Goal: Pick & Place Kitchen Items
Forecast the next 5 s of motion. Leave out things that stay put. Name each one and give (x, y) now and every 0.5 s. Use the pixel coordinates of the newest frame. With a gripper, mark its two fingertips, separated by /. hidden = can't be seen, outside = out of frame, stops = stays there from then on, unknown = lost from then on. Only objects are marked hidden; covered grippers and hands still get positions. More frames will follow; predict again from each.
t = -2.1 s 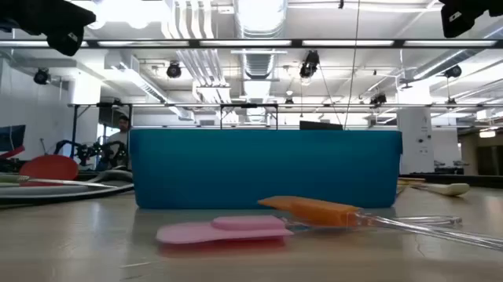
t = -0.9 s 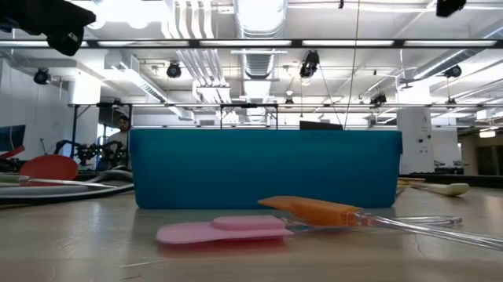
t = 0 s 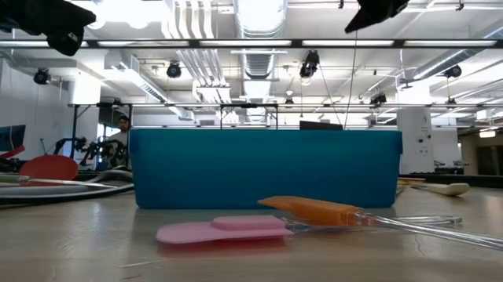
robot's right gripper: (346, 33)/(346, 33) (378, 59)/(379, 59) (385, 102)/(387, 102) (384, 136)/(390, 134) (377, 158)/(383, 155) (382, 171)/(387, 170) (379, 177)/(384, 176) (379, 175)/(385, 173) (381, 175)/(386, 173) (381, 178)/(388, 176) (385, 180)/(394, 178)

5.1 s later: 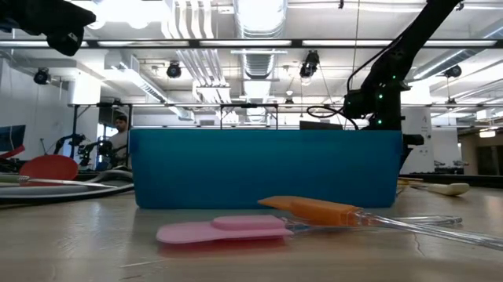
dark knife: hidden hidden hidden hidden hidden (332, 121) (311, 104) (289, 81) (277, 85) (265, 89) (255, 98)
robot's right gripper: (385, 180)/(394, 178) (388, 186)/(393, 184) (388, 183)/(389, 183) (385, 177)/(387, 176) (365, 152)/(366, 151) (336, 127)/(337, 127) (312, 113)/(313, 113) (291, 91)/(291, 91) (286, 88)/(286, 89) (277, 114)/(276, 115) (280, 121)/(279, 122)

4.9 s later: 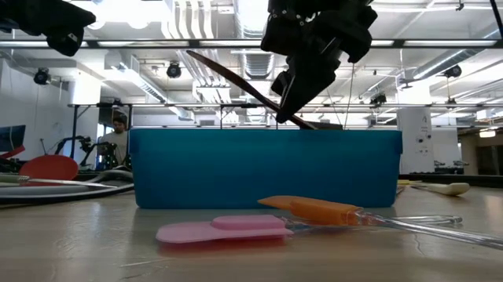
dark knife: (255, 92) (255, 125) (251, 146) hidden hidden hidden hidden hidden hidden hidden hidden
robot's right gripper: (280, 118)/(279, 119) (287, 150)/(286, 151) (281, 167)/(280, 167) (286, 195)/(284, 194) (284, 194)/(279, 193) (279, 171)/(271, 170) (285, 114)/(278, 119) (326, 64)/(322, 68) (357, 71)/(357, 70) (373, 109)/(376, 106) (393, 138)/(397, 133)

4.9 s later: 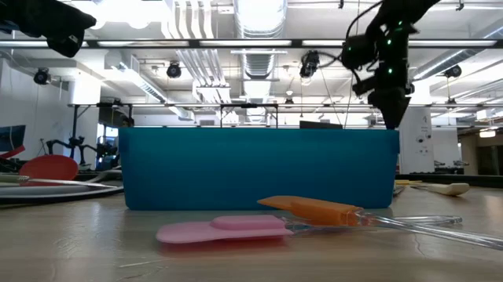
yellow spatula with clear handle: (398, 183) (398, 183) (398, 183) (398, 183) (398, 183) (398, 182) (397, 177) (385, 155) (336, 108) (298, 102) (271, 113)
robot's right gripper: (391, 135)/(396, 130) (399, 161)/(401, 156) (406, 172)/(408, 168) (398, 182)/(404, 178) (401, 185)/(408, 181) (403, 187)/(407, 185) (410, 183)/(410, 183) (395, 161)/(395, 161) (346, 123)/(347, 123) (300, 106)/(300, 106) (283, 129)/(283, 129)

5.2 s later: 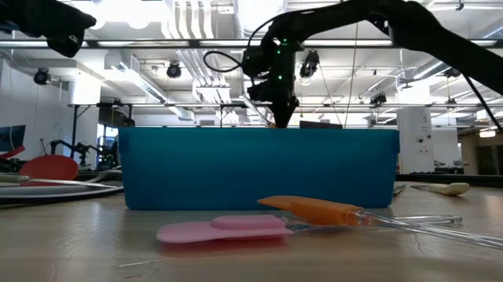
yellow spatula with clear handle: (264, 119) (257, 125) (250, 130) (248, 140) hidden hidden hidden hidden hidden hidden hidden
robot's right gripper: (280, 135)/(281, 135) (270, 138)/(270, 138) (259, 144)/(259, 144) (260, 153)/(260, 152) (267, 170)/(267, 170) (268, 173)/(269, 173) (264, 165)/(266, 164) (261, 125)/(263, 125) (280, 85)/(280, 88) (292, 42)/(292, 45) (351, 13)/(351, 14)

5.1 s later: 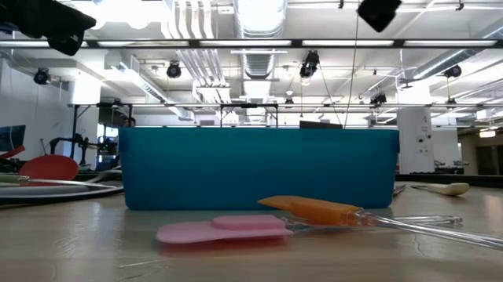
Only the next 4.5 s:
robot's left gripper: (94, 25)/(93, 24) (94, 25)/(93, 24) (94, 24)/(93, 23) (94, 24)/(93, 23) (94, 24)/(93, 23) (97, 11)/(96, 10) (128, 30)/(128, 29) (87, 87)/(86, 87) (33, 123)/(25, 129) (12, 158)/outside
robot's right gripper: (361, 10)/(361, 10) (403, 38)/(402, 38) (428, 23)/(428, 23) (442, 16)/(442, 16) stops

